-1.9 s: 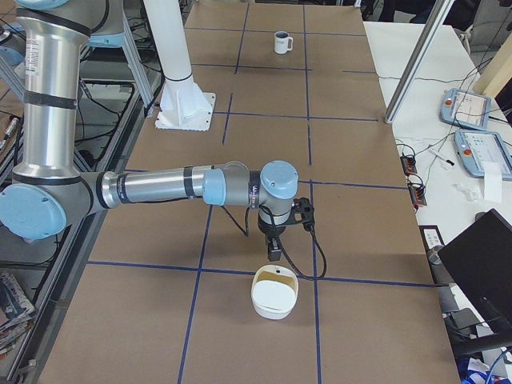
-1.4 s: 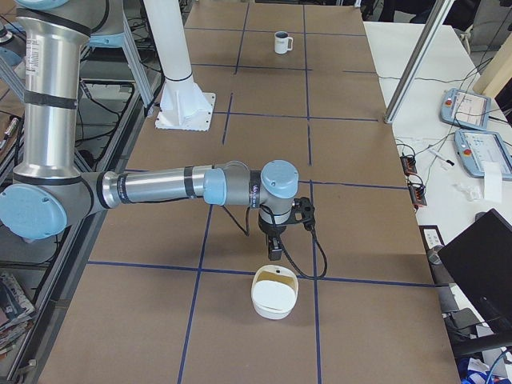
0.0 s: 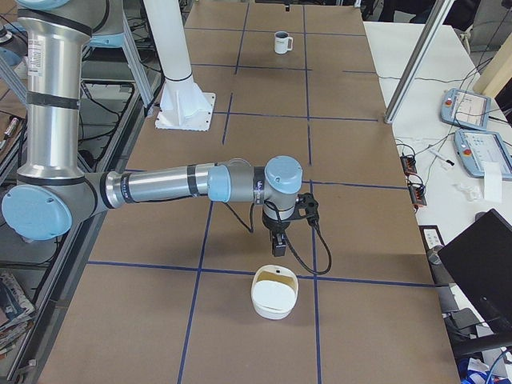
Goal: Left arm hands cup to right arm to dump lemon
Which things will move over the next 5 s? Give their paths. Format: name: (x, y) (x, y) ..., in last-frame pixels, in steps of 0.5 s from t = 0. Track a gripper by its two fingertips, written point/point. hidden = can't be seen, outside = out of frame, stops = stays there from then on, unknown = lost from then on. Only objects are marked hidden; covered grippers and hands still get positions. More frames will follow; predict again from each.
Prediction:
white mug: (282, 42) (282, 42) (282, 42) (283, 42) (284, 41) (287, 48) (291, 59) (295, 69) (297, 77) (299, 83) (300, 86)
robot's left gripper: (290, 7)/(287, 14) (286, 25)/(284, 32) (283, 31)/(281, 38) (282, 36)/(282, 38) (283, 35)/(283, 36) (289, 34)/(289, 35) (294, 43)/(294, 44) (291, 63)/(291, 63) (291, 71)/(291, 71) (295, 77)/(295, 77) (296, 79)/(296, 80)
robot's right gripper: (271, 225)/(276, 252) (271, 226)/(276, 253) (271, 226)/(276, 253) (271, 226)/(276, 253) (272, 223)/(278, 249) (278, 205)/(289, 229) (293, 176)/(311, 193) (299, 142)/(316, 155) (296, 118)/(312, 130) (289, 95)/(304, 104) (283, 85)/(298, 92)

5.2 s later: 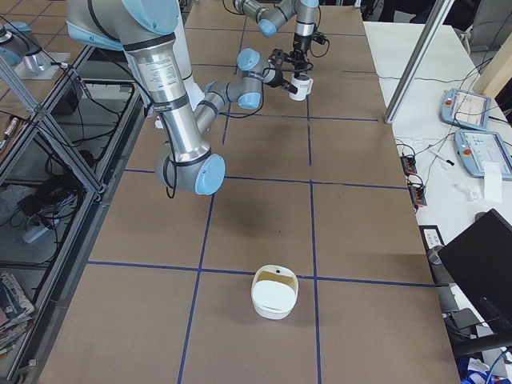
white mug: (300, 87) (295, 86) (291, 86) (289, 86) (288, 86) (288, 86) (288, 88) (289, 91) (295, 108) (301, 125) (297, 149)
robot's left gripper: (295, 79)/(295, 80) (292, 78)/(292, 79) (286, 77)/(286, 77) (284, 76)/(284, 77) (283, 76)/(284, 76) (283, 76)/(283, 76) (280, 66)/(288, 71) (281, 63)/(288, 69) (281, 63)/(284, 71) (282, 59)/(280, 69) (281, 60)/(279, 71)
robot's right gripper: (282, 84)/(296, 92) (281, 84)/(295, 92) (281, 84)/(294, 92) (280, 85)/(294, 92) (279, 85)/(293, 92) (281, 85)/(293, 92) (281, 87)/(293, 94) (282, 91)/(294, 98) (291, 111)/(302, 118) (298, 125)/(308, 135) (288, 145)/(298, 158)

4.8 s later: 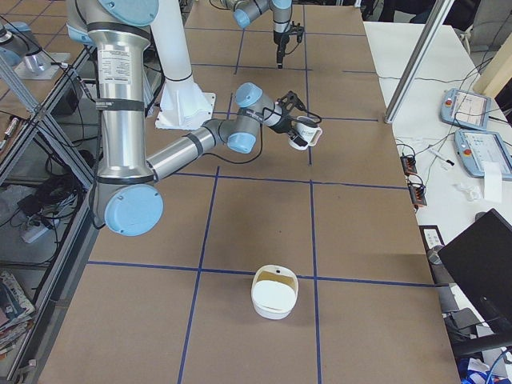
white mug: (304, 134) (290, 165) (276, 196) (270, 212) (268, 220) (269, 225) (270, 228) (271, 231) (272, 230) (273, 228) (276, 222)
yellow lemon: hidden hidden (270, 207) hidden hidden hidden hidden (266, 270) hidden hidden hidden
robot's right gripper: (296, 132)/(306, 144) (281, 158)/(290, 173) (269, 191)/(276, 211) (259, 208)/(263, 232) (264, 207)/(264, 228) (269, 213)/(267, 227) (272, 219)/(269, 223) (273, 225)/(270, 222) (275, 225)/(272, 221) (276, 218)/(273, 220) (272, 214)/(272, 228)

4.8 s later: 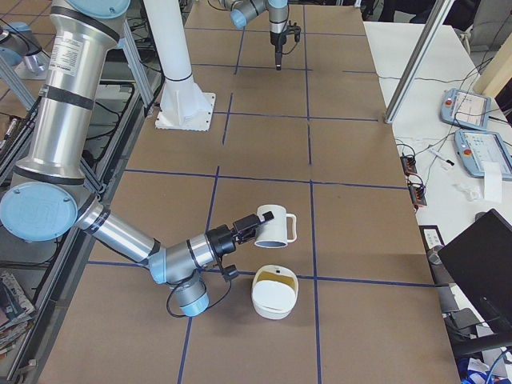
white mug: (273, 226) (279, 218) (286, 210) (293, 200) (303, 174) (312, 148) (312, 126) (303, 107) (294, 92) (291, 88) (288, 84)
robot's left gripper: (279, 63)/(278, 73) (279, 62)/(278, 72) (278, 62)/(277, 72) (278, 62)/(277, 72) (276, 64)/(274, 74) (272, 67)/(270, 76) (274, 66)/(277, 74) (280, 64)/(286, 72) (285, 62)/(293, 69) (285, 62)/(292, 69) (283, 66)/(290, 73)
robot's right gripper: (274, 215)/(273, 223) (273, 216)/(273, 235) (276, 213)/(279, 237) (292, 189)/(298, 213) (305, 173)/(315, 192) (310, 149)/(321, 162) (303, 124)/(313, 133) (298, 102)/(308, 110) (287, 94)/(296, 100) (282, 89)/(292, 95) (282, 85)/(291, 92)

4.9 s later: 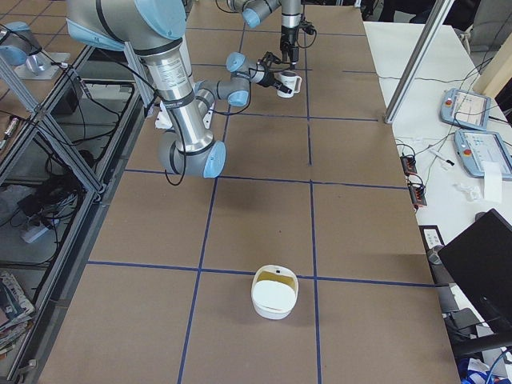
white mug: (288, 84) (288, 84) (287, 83) (287, 83) (287, 83) (287, 83) (289, 84) (290, 84) (296, 79) (301, 66) (299, 54)
robot's left gripper: (284, 65)/(291, 72) (282, 67)/(289, 74) (282, 71)/(286, 76) (281, 73)/(284, 77) (282, 75)/(284, 78) (282, 76)/(284, 78) (283, 77)/(284, 77) (284, 78)/(284, 78) (292, 73)/(292, 73) (299, 60)/(299, 60) (302, 44)/(302, 44)

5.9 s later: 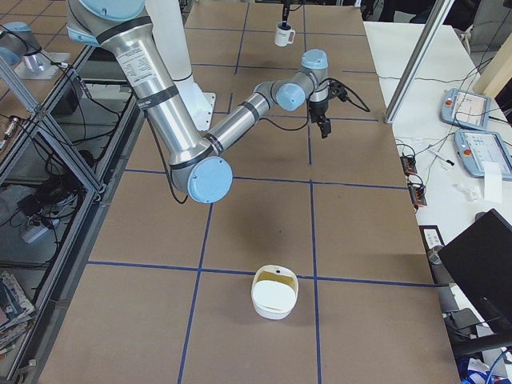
robot's left gripper: (284, 29)/(284, 29) (281, 30)/(281, 30) (285, 34)/(285, 34) (286, 35)/(286, 35) (286, 35)/(286, 37) (290, 22)/(288, 29) outside/(287, 5) outside outside outside outside
robot's right gripper: (313, 123)/(323, 137) (319, 156)/(330, 174) (315, 177)/(326, 198) (311, 186)/(321, 207) (308, 191)/(318, 213) (304, 199)/(314, 222) (302, 207)/(311, 231) (296, 214)/(304, 239) (290, 220)/(296, 246) (283, 226)/(289, 252) (278, 230)/(284, 256)

